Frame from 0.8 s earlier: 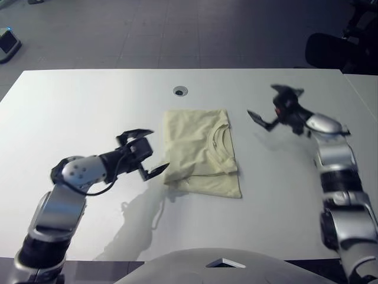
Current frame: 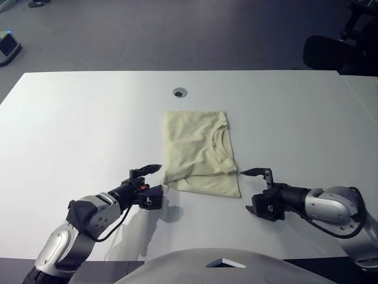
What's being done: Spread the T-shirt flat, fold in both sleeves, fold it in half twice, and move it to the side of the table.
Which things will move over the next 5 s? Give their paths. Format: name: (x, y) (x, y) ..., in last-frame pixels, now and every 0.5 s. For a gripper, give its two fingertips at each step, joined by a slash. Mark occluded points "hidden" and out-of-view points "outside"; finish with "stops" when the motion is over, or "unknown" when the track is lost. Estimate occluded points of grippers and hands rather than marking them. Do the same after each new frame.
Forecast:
pale yellow T-shirt: (200, 153) (199, 153) (198, 152) (198, 154) (203, 172) (203, 176) (198, 161) (197, 154) (208, 146) (219, 138) (227, 131)
left gripper: (162, 166)/(162, 189) (168, 172)/(167, 185) (172, 178)/(171, 182) (174, 182)/(173, 185) (172, 209)/(172, 212) (172, 208)/(174, 212) (161, 155)/(164, 159) (168, 133)/(169, 135) (139, 99)/(159, 103) (111, 64)/(150, 70) (89, 37)/(142, 43)
right gripper: (240, 173)/(246, 206) (233, 166)/(239, 196) (227, 162)/(233, 185) (225, 171)/(228, 175) (241, 196)/(244, 201) (249, 185)/(247, 195) (232, 148)/(229, 152) (226, 141)/(224, 144) (229, 134)/(223, 142) (232, 127)/(222, 141) (235, 121)/(221, 140)

